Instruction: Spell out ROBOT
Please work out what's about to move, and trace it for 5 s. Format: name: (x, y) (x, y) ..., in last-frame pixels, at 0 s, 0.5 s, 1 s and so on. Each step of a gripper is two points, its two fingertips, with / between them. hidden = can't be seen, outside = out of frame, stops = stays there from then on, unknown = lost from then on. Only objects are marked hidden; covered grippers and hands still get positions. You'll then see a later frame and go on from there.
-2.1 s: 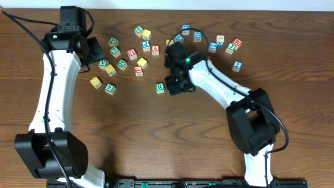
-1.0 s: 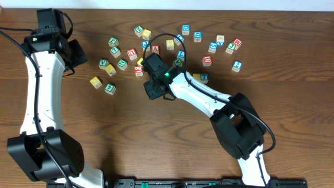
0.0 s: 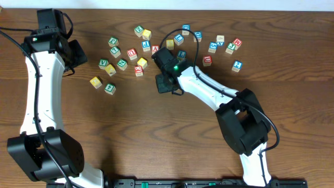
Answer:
robot's right gripper: (166, 85)/(166, 85) (169, 83)/(169, 83) (169, 82)/(170, 82) (167, 80)/(171, 80) (173, 79)/(176, 79) (184, 89)/(184, 89) (185, 84)/(185, 84) (185, 83)/(185, 83) (207, 66)/(207, 66) (203, 66)/(203, 66) (200, 68)/(200, 68)

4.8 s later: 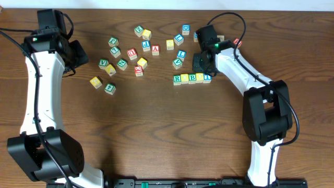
robot's left gripper: (69, 65)/(81, 59) (69, 65)/(81, 59) (69, 65)/(81, 59) (69, 65)/(81, 59) (69, 65)/(81, 59) (69, 65)/(81, 59) (69, 65)/(81, 59) (69, 65)/(81, 59) (69, 65)/(81, 59) (69, 65)/(81, 59) (76, 64)/(89, 58)
robot's right gripper: (201, 67)/(201, 67) (198, 68)/(198, 68) (198, 70)/(198, 70) (198, 71)/(198, 71) (192, 66)/(193, 66) (181, 67)/(182, 67) (182, 67)/(182, 67) (181, 70)/(181, 70) (181, 72)/(181, 72) (184, 70)/(184, 70) (219, 68)/(219, 68)

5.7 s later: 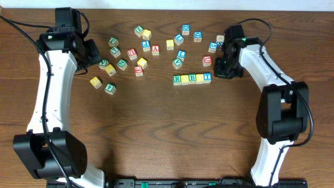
green R block: (177, 80) (176, 80) (172, 80) (166, 81) (163, 81) (161, 82) stops
yellow O block: (185, 79) (184, 80) (180, 80) (174, 81) (170, 82) (169, 82) (167, 82) stops
green B block: (192, 79) (191, 79) (187, 79) (181, 81) (178, 82) (176, 82) (175, 82) stops
yellow O block: (199, 79) (198, 79) (195, 79) (189, 81) (186, 82) (184, 82) (183, 82) stops
blue T block: (207, 78) (206, 78) (202, 79) (196, 81) (193, 81) (191, 81) (190, 82) stops
robot's right gripper: (220, 76)/(220, 76) (212, 75)/(212, 75) (209, 76)/(209, 76) (201, 79)/(201, 79) (198, 81)/(198, 81) (195, 79)/(195, 79) (195, 79)/(195, 79) (196, 82)/(197, 82) (193, 84)/(194, 84) (197, 80)/(198, 81) (196, 79)/(198, 79)

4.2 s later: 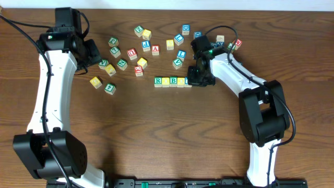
robot's left gripper: (83, 62)/(95, 58) (84, 62)/(96, 57) (84, 62)/(96, 57) (84, 62)/(96, 57) (84, 62)/(96, 57) (81, 60)/(94, 55) (68, 59)/(83, 52) (59, 64)/(87, 52) stops
robot's right gripper: (194, 83)/(195, 83) (197, 80)/(199, 80) (194, 78)/(196, 78) (192, 77)/(194, 77) (197, 72)/(199, 72) (196, 67)/(198, 67) (207, 50)/(212, 50) (205, 47)/(228, 47) (210, 42)/(239, 41) (224, 55)/(256, 54) (230, 46)/(265, 43)

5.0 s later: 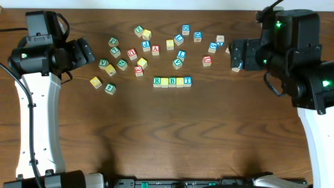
robot's left gripper: (59, 64)/(87, 52) (59, 64)/(87, 52) (59, 64)/(87, 52) (59, 64)/(87, 52) (59, 64)/(87, 52) (59, 64)/(87, 52) (59, 64)/(87, 52) (55, 67)/(87, 59) (72, 102)/(101, 97) (78, 109)/(105, 105) (78, 109)/(106, 105)
robot's right gripper: (230, 46)/(265, 43) (250, 39)/(287, 37) (249, 86)/(281, 85) (243, 102)/(273, 100) (238, 107)/(265, 106) stops

